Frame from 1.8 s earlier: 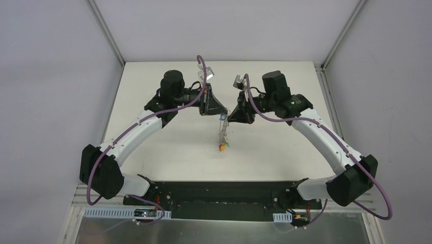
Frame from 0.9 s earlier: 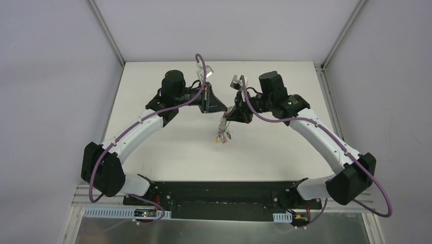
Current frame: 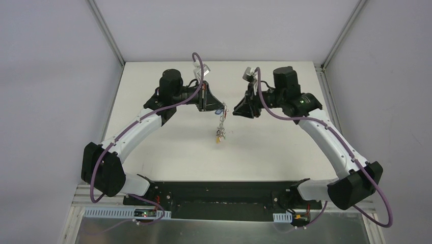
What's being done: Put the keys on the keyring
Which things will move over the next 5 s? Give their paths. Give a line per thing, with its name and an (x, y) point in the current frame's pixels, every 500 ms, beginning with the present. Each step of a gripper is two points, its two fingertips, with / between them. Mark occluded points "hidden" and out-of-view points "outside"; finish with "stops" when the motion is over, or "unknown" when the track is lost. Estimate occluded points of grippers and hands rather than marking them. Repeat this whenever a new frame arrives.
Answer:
metal keyring plate with tagged keys: (222, 121) (226, 125) (223, 123) (223, 126) (228, 130) (235, 133) (242, 136) stops
small key with red tag: (225, 113) (227, 117) (226, 116) (227, 117) (233, 123) (244, 130) (260, 140) (264, 144) stops
robot's left gripper: (225, 104)/(225, 105) (225, 107)/(226, 108) (225, 108)/(226, 109) (225, 109)/(226, 110) (226, 113)/(226, 114) (222, 110)/(225, 116) (216, 115)/(220, 123) (211, 115)/(215, 124) (207, 112)/(214, 124) (195, 104)/(206, 117) (190, 103)/(203, 116)
robot's right gripper: (233, 113)/(234, 110) (229, 113)/(231, 108) (226, 115)/(227, 112) (226, 113)/(226, 113) (228, 117)/(228, 117) (245, 126)/(245, 126) (262, 137)/(262, 137) (264, 140)/(265, 140) (263, 136)/(270, 133) (262, 135)/(269, 131) (258, 141)/(263, 138)

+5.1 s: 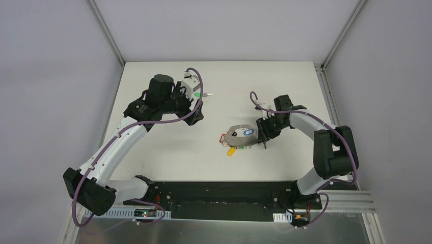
metal keyring plate with tagged keys: (242, 136) (242, 136) (242, 136) (241, 134) (241, 132) (233, 126) (226, 122) (228, 124) (231, 126) stops
small key with red tag: (264, 142) (265, 142) (265, 142) (263, 139) (261, 136) (249, 124) (239, 113) (238, 115) (236, 117) stops
robot's left gripper: (190, 103)/(203, 116) (190, 103)/(203, 116) (191, 104)/(203, 117) (191, 104)/(203, 117) (191, 104)/(203, 117) (206, 104)/(212, 116) (219, 103)/(222, 113) (224, 104)/(226, 113) (229, 108)/(231, 116) (231, 111)/(232, 116) (232, 114)/(232, 115)
robot's right gripper: (258, 142)/(263, 139) (258, 144)/(261, 142) (259, 143)/(260, 142) (260, 143)/(260, 143) (260, 132)/(260, 132) (249, 113)/(249, 113) (235, 108)/(235, 108) (233, 111)/(233, 111) (232, 113)/(232, 113) stops

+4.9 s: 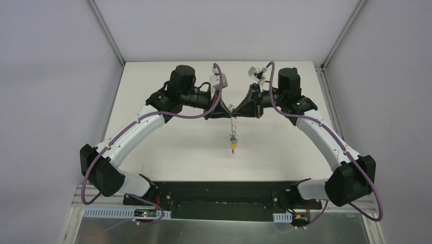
metal keyring plate with tagged keys: (233, 125) (226, 131) (216, 136) (211, 147) (210, 153) (210, 151) (212, 149) (215, 138) (217, 133) (218, 134) (220, 138)
small key with red tag: (235, 117) (229, 121) (224, 125) (217, 139) (215, 144) (213, 143) (218, 139) (219, 129) (218, 126) (219, 126) hidden
robot's left gripper: (232, 113)/(232, 115) (224, 120)/(224, 122) (216, 126)/(216, 128) (211, 139)/(210, 141) (207, 145)/(206, 146) (208, 142)/(207, 143) (211, 138)/(211, 140) (215, 126)/(215, 128) (217, 126)/(217, 127) (217, 126)/(218, 127) (216, 126)/(217, 132)
robot's right gripper: (232, 114)/(232, 114) (233, 118)/(233, 116) (231, 124)/(230, 119) (228, 127)/(227, 122) (227, 128)/(227, 123) (228, 128)/(227, 123) (228, 128)/(227, 124) (226, 125)/(225, 120) (221, 130)/(221, 125) (217, 127)/(217, 127) (220, 129)/(220, 129)

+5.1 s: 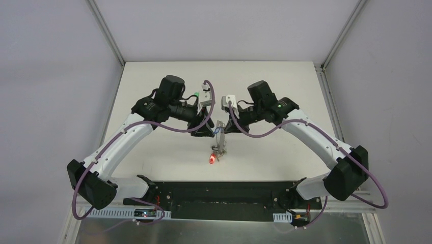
metal keyring plate with tagged keys: (220, 139) (234, 146) (231, 150) (230, 152) (232, 150) (233, 148) (232, 147) (234, 146) stops
key with green tag: (203, 95) (203, 95) hidden hidden (203, 95) (203, 95) (204, 97) (201, 108) (198, 118) stops
robot's left gripper: (215, 124)/(215, 134) (213, 121)/(215, 131) (208, 114)/(213, 122) (199, 104)/(209, 111) (196, 96)/(209, 99) (205, 86)/(216, 84) (206, 94)/(215, 89) (202, 106)/(211, 101) (203, 121)/(214, 117) (196, 104)/(208, 108) (192, 112)/(202, 117)
robot's right gripper: (224, 132)/(224, 132) (235, 137)/(235, 137) (236, 137)/(236, 137) (238, 139)/(238, 139) (241, 137)/(241, 137) (244, 135)/(244, 135) (245, 135)/(245, 135) (245, 133)/(245, 133) stops

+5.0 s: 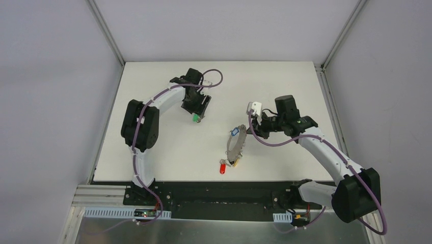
metal keyring plate with tagged keys: (236, 145) (236, 145) (236, 145) (236, 145) (236, 145) (235, 145) (234, 145) (234, 146) (234, 145) (233, 144) (228, 143)
key with green tag: (198, 118) (198, 119) (198, 119) (198, 119) (198, 119) (198, 119) (198, 119) (198, 119) (199, 118) (207, 118) (210, 124)
robot's left gripper: (192, 112)/(202, 117) (194, 115)/(202, 119) (195, 117)/(200, 119) (195, 117)/(199, 119) (195, 118)/(197, 119) (195, 118)/(197, 119) (194, 119)/(197, 120) (194, 120)/(196, 120) (198, 117)/(199, 118) (209, 114)/(209, 115) (210, 122)/(210, 123)
robot's right gripper: (247, 132)/(247, 132) (246, 132)/(246, 132) (246, 132)/(246, 132) (246, 132)/(246, 132) (246, 133)/(246, 133) (246, 133)/(246, 133) (246, 133)/(246, 133) (246, 133)/(246, 133) (245, 134)/(245, 134) (236, 132)/(236, 132) (228, 134)/(228, 134)

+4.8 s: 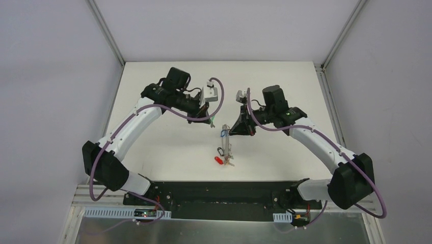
metal keyring plate with tagged keys: (226, 144) (231, 142) (235, 139) (239, 138) (239, 139) (240, 138) (240, 138) (240, 138) (240, 138) (236, 139) (228, 141)
key with green tag: (212, 122) (207, 128) (203, 133) (200, 137) (199, 137) (199, 137) (199, 137) (199, 137) (201, 133) (204, 130) (208, 131)
small key with red tag: (231, 134) (235, 133) (240, 133) (243, 133) (245, 134) (245, 134) (245, 133) (246, 133) (245, 133) hidden hidden
robot's left gripper: (211, 120)/(211, 122) (203, 126)/(203, 127) (200, 134)/(201, 135) (200, 135)/(200, 137) (199, 135)/(200, 139) (200, 135)/(202, 139) (199, 136)/(200, 139) (199, 137)/(199, 138) (201, 135)/(201, 136) (205, 117)/(206, 118) (213, 123)/(213, 125)
robot's right gripper: (229, 133)/(229, 133) (232, 133)/(232, 133) (240, 128)/(240, 128) (241, 129)/(241, 129) (242, 129)/(242, 129) (242, 129)/(242, 129) (242, 129)/(242, 129) (242, 129)/(242, 129) (242, 129)/(242, 129) (241, 128)/(241, 128) (226, 133)/(226, 133)

